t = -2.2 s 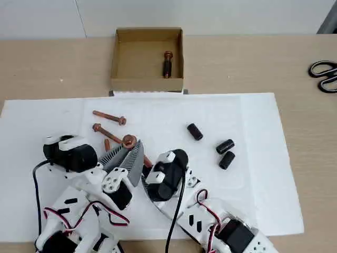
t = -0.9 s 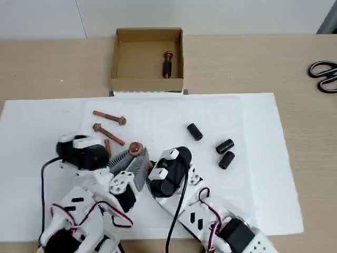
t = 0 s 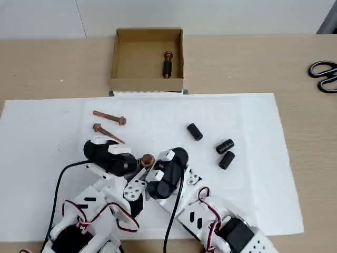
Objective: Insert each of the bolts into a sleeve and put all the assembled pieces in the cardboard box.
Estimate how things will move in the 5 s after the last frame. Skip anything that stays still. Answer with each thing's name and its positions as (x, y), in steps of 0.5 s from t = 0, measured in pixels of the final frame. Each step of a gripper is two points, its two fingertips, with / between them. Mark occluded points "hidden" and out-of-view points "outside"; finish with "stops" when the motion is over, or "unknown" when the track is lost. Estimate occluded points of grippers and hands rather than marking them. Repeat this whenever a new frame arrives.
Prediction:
copper bolt: (152, 169) (152, 170) (153, 172) hidden (175, 159) hidden (206, 111) (180, 67) (168, 52) (164, 56) (158, 62)
black sleeve: hidden hidden hidden hidden hidden hidden (206, 111) (180, 69) hidden (164, 55) (158, 62)
left gripper: (146, 161)/(156, 163) (146, 162)/(156, 164) (137, 149)/(154, 160) (118, 144)/(133, 149) (98, 144)/(103, 146) stops
right gripper: (147, 176)/(157, 168) (147, 176)/(157, 168) (149, 176)/(159, 168) (158, 170)/(168, 164) (187, 157)/(199, 153) (212, 141)/(224, 139) (200, 113)/(212, 112) (175, 71)/(186, 69) (163, 55)/(174, 52) (159, 59)/(170, 55) (160, 62)/(173, 59)

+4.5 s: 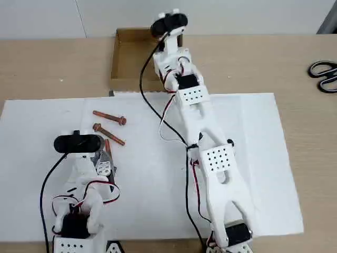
copper bolt: (164, 56) (158, 62) (155, 64) stops
black sleeve: (164, 55) (158, 62) (155, 64) stops
black sleeve: (195, 132) hidden hidden (195, 132) (195, 132) (195, 132) (195, 132) (195, 132) (197, 132) (204, 135) (214, 137)
left gripper: (98, 144)/(103, 146) (98, 144)/(103, 146) (98, 144)/(103, 146) (98, 144)/(103, 146) (98, 144)/(103, 146) (98, 144)/(103, 146) (98, 144)/(103, 146) (98, 144)/(103, 145) (91, 140)/(97, 142) (79, 135)/(87, 134) (87, 133)/(94, 124)
right gripper: (159, 59)/(170, 55) (160, 62)/(173, 59) (169, 70)/(184, 68) (181, 91)/(196, 87) (185, 133)/(200, 125) (185, 134)/(200, 126) (186, 135)/(199, 128) (190, 134)/(200, 128) (191, 134)/(202, 128) (199, 136)/(209, 131) (209, 138)/(219, 134)

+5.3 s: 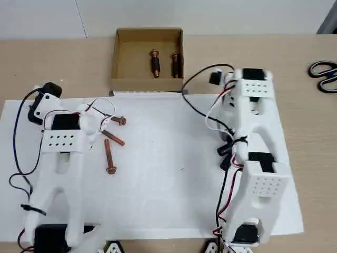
copper bolt: (108, 134) (108, 134) (108, 134) (108, 134) (108, 134) (108, 135) (103, 131) (92, 118) (81, 105) (88, 110) (100, 125)
black sleeve: (227, 135) hidden hidden hidden hidden hidden hidden hidden hidden (241, 161) (239, 159)
left gripper: (92, 139)/(102, 124) (100, 141)/(112, 123) (101, 142)/(113, 123) (99, 141)/(109, 123) (98, 142)/(108, 125) (99, 140)/(108, 130) (96, 133)/(103, 126) (86, 120)/(94, 113) (76, 107)/(84, 100) (81, 106)/(91, 100) (93, 120)/(103, 115)
right gripper: (222, 136)/(232, 133) (241, 141)/(251, 140) (249, 142)/(259, 142) (248, 144)/(259, 143) (248, 144)/(259, 144) (248, 144)/(259, 144) (246, 147)/(257, 146) (242, 153)/(254, 153) (238, 160)/(250, 159) (235, 162)/(248, 161) (233, 160)/(245, 159)

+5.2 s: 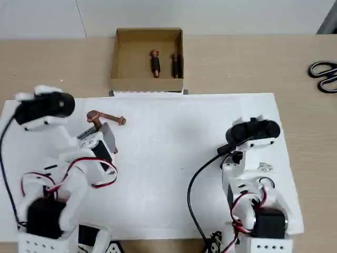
copper bolt: (104, 131) (117, 125) (150, 132) (162, 136) (166, 140) (171, 149) (176, 155) (180, 160) (183, 160) (187, 156) (190, 154)
left gripper: (97, 126)/(107, 122) (111, 120)/(120, 116) (143, 128)/(153, 124) (156, 130)/(166, 127) (160, 134)/(170, 132) (165, 144)/(176, 142) (169, 151)/(180, 150) (173, 156)/(184, 157) (173, 162)/(188, 170) (163, 162)/(179, 172) (140, 148)/(146, 149)
right gripper: (231, 160)/(244, 158) (203, 160)/(215, 155) (181, 165)/(192, 159) (176, 166)/(186, 159) (175, 166)/(186, 159) (175, 166)/(186, 159) (176, 166)/(186, 159) (176, 166)/(186, 159) (179, 164)/(189, 157) (182, 160)/(193, 154) (185, 157)/(196, 151)

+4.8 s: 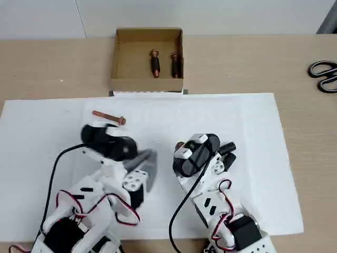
copper bolt: (186, 157) (197, 148) (200, 125) (199, 105) hidden hidden hidden hidden hidden hidden (167, 59)
black sleeve: hidden (201, 144) (200, 124) (198, 104) hidden (168, 47) hidden hidden hidden hidden (167, 61)
left gripper: (150, 151)/(156, 152) (125, 143)/(130, 144) (114, 139)/(119, 140) (113, 138)/(118, 139) (112, 138)/(117, 138) (108, 137)/(113, 138) stops
right gripper: (181, 161)/(192, 154) (190, 150)/(202, 145) (192, 126)/(205, 121) (187, 85)/(199, 80) (175, 52)/(186, 48) (162, 52)/(173, 48) (160, 56)/(172, 52) (157, 62)/(173, 59) (156, 87)/(171, 83) (162, 118)/(178, 114) (185, 144)/(201, 140)

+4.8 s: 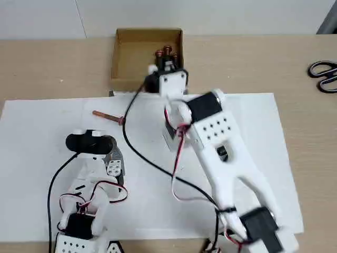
black sleeve: (226, 149) hidden hidden (226, 149) (226, 149) (226, 149) (227, 149) (226, 148) (225, 148) (219, 160) hidden
left gripper: (108, 137)/(113, 138) (108, 137)/(113, 138) (108, 137)/(113, 138) (108, 137)/(113, 138) (108, 137)/(113, 138) (108, 137)/(113, 138) (108, 137)/(113, 138) (108, 137)/(113, 138) (108, 137)/(113, 138) (105, 134)/(111, 134) (100, 106)/(106, 106)
right gripper: (174, 143)/(190, 138) (202, 146)/(218, 144) (210, 144)/(224, 148) (218, 143)/(231, 152) (218, 144)/(230, 155) (221, 144)/(231, 156) (223, 144)/(232, 155) (222, 144)/(231, 153) (221, 143)/(229, 152) (214, 155)/(223, 164) (217, 143)/(226, 152)

